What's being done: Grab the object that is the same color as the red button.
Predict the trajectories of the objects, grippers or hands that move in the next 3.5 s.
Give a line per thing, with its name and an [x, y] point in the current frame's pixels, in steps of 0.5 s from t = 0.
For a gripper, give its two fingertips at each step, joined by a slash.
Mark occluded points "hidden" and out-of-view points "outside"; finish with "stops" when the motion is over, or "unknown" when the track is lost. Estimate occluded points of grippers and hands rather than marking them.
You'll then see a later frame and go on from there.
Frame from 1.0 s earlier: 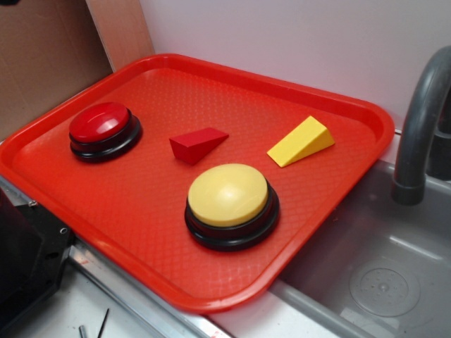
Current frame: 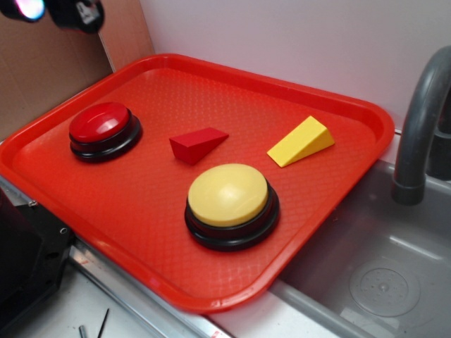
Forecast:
red wedge block: [197, 144] [197, 144] [197, 144] [197, 144] [200, 144] [202, 144] [203, 144] [171, 98]
robot's right gripper: [37, 18]/[84, 25] [137, 71]/[184, 86] [159, 106]/[205, 124] [165, 128]/[209, 148] [175, 140]/[218, 161] [185, 144]/[220, 160] [186, 145]/[218, 159] [149, 87]/[186, 96]

